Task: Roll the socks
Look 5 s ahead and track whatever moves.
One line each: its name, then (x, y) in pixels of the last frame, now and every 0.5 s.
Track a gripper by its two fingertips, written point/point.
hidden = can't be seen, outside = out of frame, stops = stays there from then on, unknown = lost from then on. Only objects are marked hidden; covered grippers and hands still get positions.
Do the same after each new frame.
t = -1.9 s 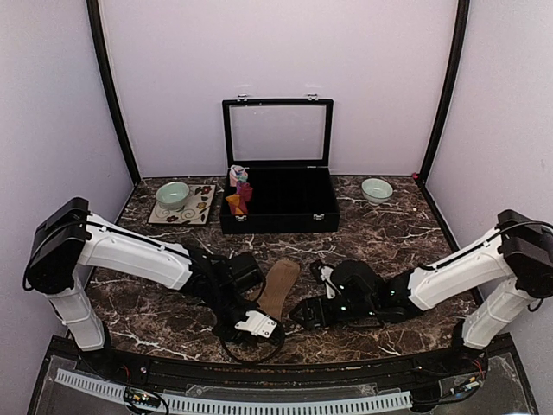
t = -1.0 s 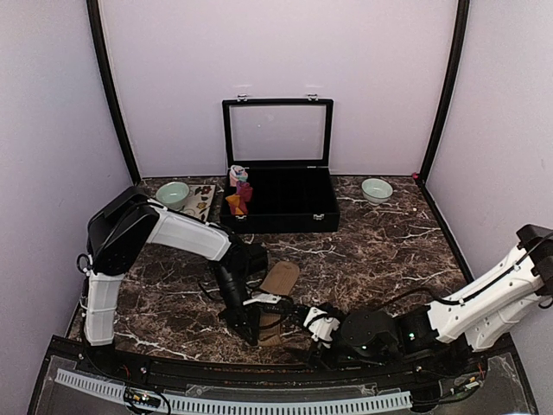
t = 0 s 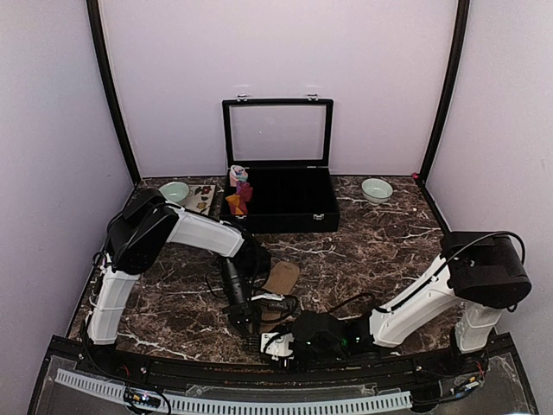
robot's left gripper: (254, 342)/(253, 343) (253, 342)/(253, 343) (241, 326)/(236, 338) (223, 287)/(219, 307) (237, 332)/(227, 345) (259, 328)/(249, 341) (258, 334)/(251, 345) (260, 331)/(252, 345) (258, 337)/(254, 344) (259, 341)/(258, 342) (268, 347)/(267, 348)
robot's right gripper: (261, 357)/(263, 337) (262, 350)/(262, 345) (262, 348)/(263, 347) (263, 345)/(263, 345) (266, 343)/(266, 343) (267, 342)/(267, 342) (267, 342)/(267, 342) (267, 343)/(268, 343) (268, 342)/(268, 342) (269, 340)/(271, 339) (275, 328)/(293, 319)

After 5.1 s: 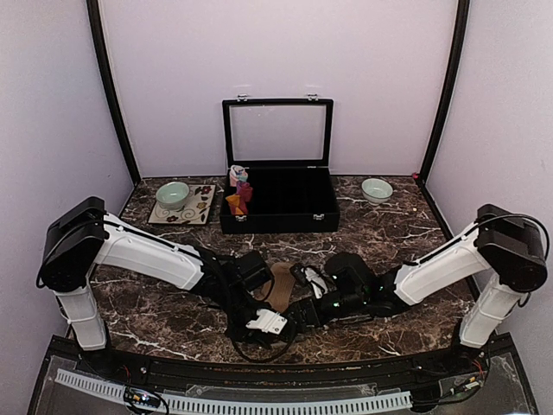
robot's left gripper: (268, 347)/(267, 348) (268, 346)/(268, 348) (269, 345)/(268, 346) (270, 341)/(269, 342) (271, 340)/(270, 340) (268, 341)/(267, 341) (267, 341)/(266, 342) (263, 323)/(255, 339) (224, 267)/(224, 300) (225, 274)/(217, 309) (249, 331)/(237, 346)
robot's right gripper: (278, 323)/(300, 314) (340, 289)/(372, 284) (347, 282)/(372, 272) (309, 340)/(317, 315) (285, 351)/(287, 334) (273, 346)/(275, 331) (278, 343)/(279, 340) (277, 341)/(277, 340) (273, 342)/(273, 341) (268, 335)/(268, 335) (269, 333)/(269, 333)

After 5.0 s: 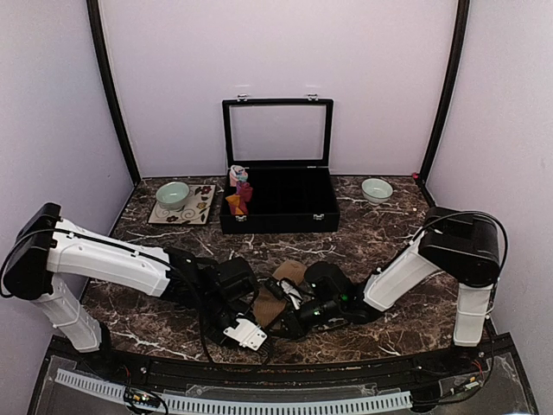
brown sock: (275, 298) (276, 295) (276, 295) (279, 293) (282, 292) (284, 291) (286, 293) (285, 295) (283, 299) stops
robot's left gripper: (251, 331)/(240, 346) (260, 323)/(249, 339) (259, 325)/(252, 336) (258, 330)/(258, 331) (265, 326)/(264, 327) (268, 328)/(268, 329) (271, 330)/(271, 331) (271, 334)/(270, 335) (265, 337)/(265, 337) stops
robot's right gripper: (269, 333)/(269, 333) (271, 333)/(272, 333) (272, 333)/(273, 333) (272, 333)/(273, 333) (276, 326)/(293, 316) (307, 328)/(332, 313) (325, 312)/(353, 293) (302, 337)/(315, 308) (283, 352)/(284, 331) (271, 348)/(271, 332) (273, 347)/(273, 333)

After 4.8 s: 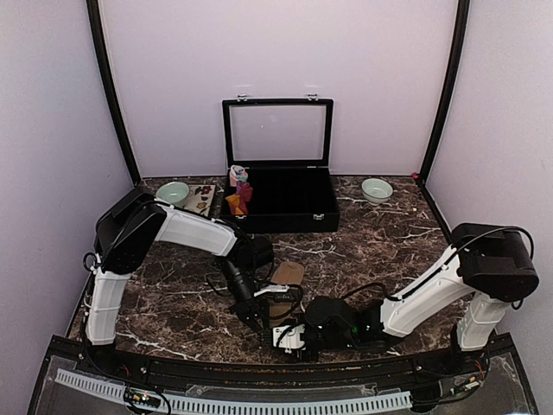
brown sock: (283, 299) (281, 300) (279, 300) (278, 301) (281, 302) (281, 299) (283, 298) (289, 293) (294, 293) (296, 297) (297, 301)
robot's left gripper: (265, 336)/(265, 337) (264, 334)/(261, 338) (243, 312)/(240, 323) (236, 309)/(232, 321) (249, 328)/(242, 342) (263, 331)/(256, 344) (267, 330)/(264, 336) (280, 331)/(279, 332) (285, 332)/(285, 334) (281, 336)/(280, 337) (276, 334)/(275, 335)
robot's right gripper: (273, 347)/(273, 331) (269, 343)/(269, 334) (269, 340)/(269, 337) (266, 340)/(266, 338) (273, 339)/(273, 338) (275, 337)/(275, 336) (275, 337)/(275, 336) (276, 338)/(287, 316) (301, 330)/(319, 307) (340, 290)/(365, 276) (336, 314)/(350, 295)

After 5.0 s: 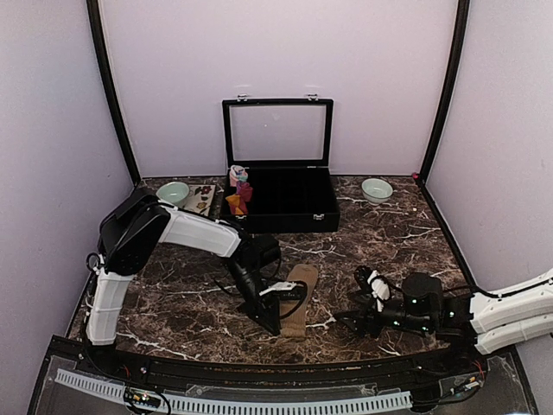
brown sock: (297, 301) (297, 301) (297, 301) (296, 300) (294, 299) (292, 299) (282, 300) (285, 298) (287, 295) (290, 294) (292, 292)
robot's left gripper: (276, 334)/(275, 335) (277, 334)/(277, 334) (277, 333)/(277, 333) (277, 331)/(275, 335) (259, 301)/(257, 319) (239, 272)/(239, 298) (240, 270)/(237, 295) (254, 323)/(245, 343) (268, 323)/(261, 339) (268, 322)/(264, 332) (272, 322)/(270, 328)
robot's right gripper: (335, 316)/(348, 297) (308, 348)/(314, 323) (285, 342)/(287, 325) (288, 334)/(288, 331) (290, 334)/(291, 332) (289, 331)/(290, 330) (265, 330)/(265, 329) (274, 332)/(275, 331) (274, 331)/(274, 331) (274, 331)/(275, 330) (276, 329)/(278, 327)

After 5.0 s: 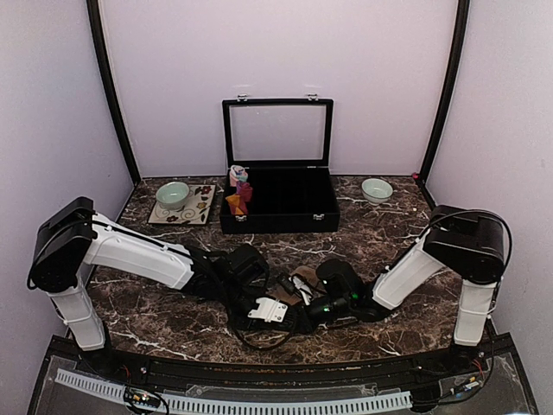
robot's left gripper: (272, 322)/(269, 328) (278, 318)/(273, 331) (280, 311)/(272, 332) (265, 314)/(254, 340) (268, 308)/(258, 334) (268, 313)/(260, 332) (274, 318)/(269, 329) (277, 322)/(276, 324) (281, 329)/(280, 331) stops
robot's right gripper: (276, 329)/(278, 327) (278, 328)/(281, 326) (281, 328)/(283, 327) (280, 328)/(281, 327) (278, 328)/(279, 327) (277, 327)/(278, 326) (277, 327)/(278, 326) (283, 326)/(285, 325) (293, 318)/(312, 306) (335, 296)/(359, 285) (329, 320)/(344, 297)

